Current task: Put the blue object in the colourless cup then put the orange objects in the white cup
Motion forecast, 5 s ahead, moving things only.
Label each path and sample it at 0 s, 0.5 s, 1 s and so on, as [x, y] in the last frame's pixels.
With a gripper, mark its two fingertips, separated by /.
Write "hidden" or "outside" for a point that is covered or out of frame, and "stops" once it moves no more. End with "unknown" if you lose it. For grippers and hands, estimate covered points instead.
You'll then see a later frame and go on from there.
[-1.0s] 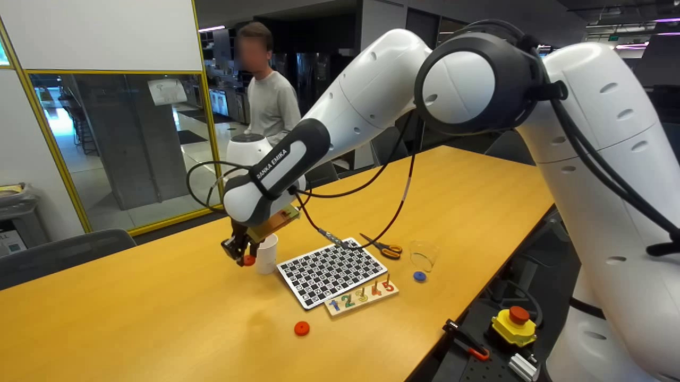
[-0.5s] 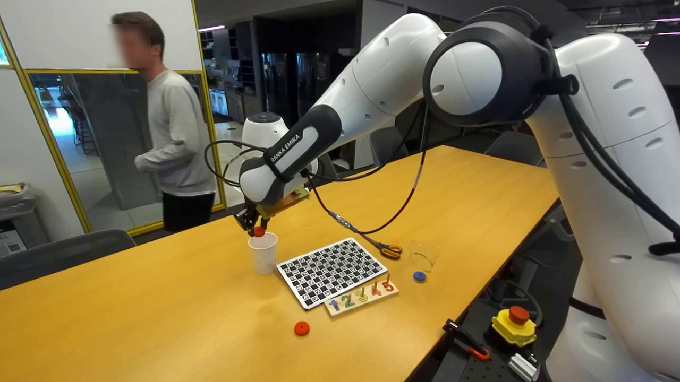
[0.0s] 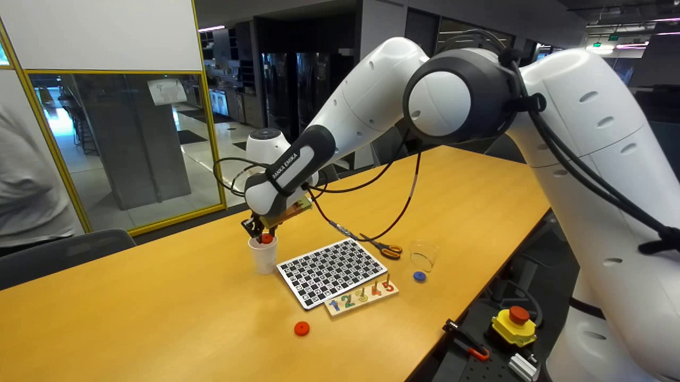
gripper: [271, 235]/[260, 241] [276, 229]/[257, 239] [289, 226]/[264, 239] [316, 260]/[292, 278] [333, 293]/[309, 313] [326, 308]/[302, 330] [315, 315]/[291, 339] [311, 315]/[287, 338] [311, 314]/[288, 337] [304, 323]/[289, 337] [304, 315]/[294, 325]

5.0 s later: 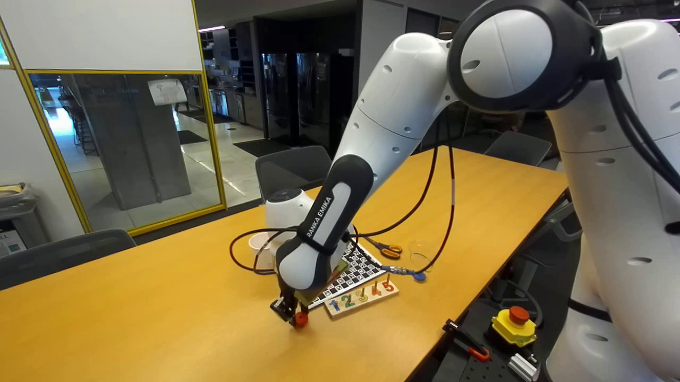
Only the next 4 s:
orange disc: [301, 319] [279, 264] hidden hidden hidden hidden hidden hidden hidden
gripper: [304, 315]/[294, 325] [280, 253]/[269, 259] [268, 229]/[256, 234] [267, 232]/[256, 237] [280, 227]/[257, 240] [312, 211]/[289, 226] [361, 197]/[340, 212] [413, 187]/[394, 201] [426, 199]/[404, 212]

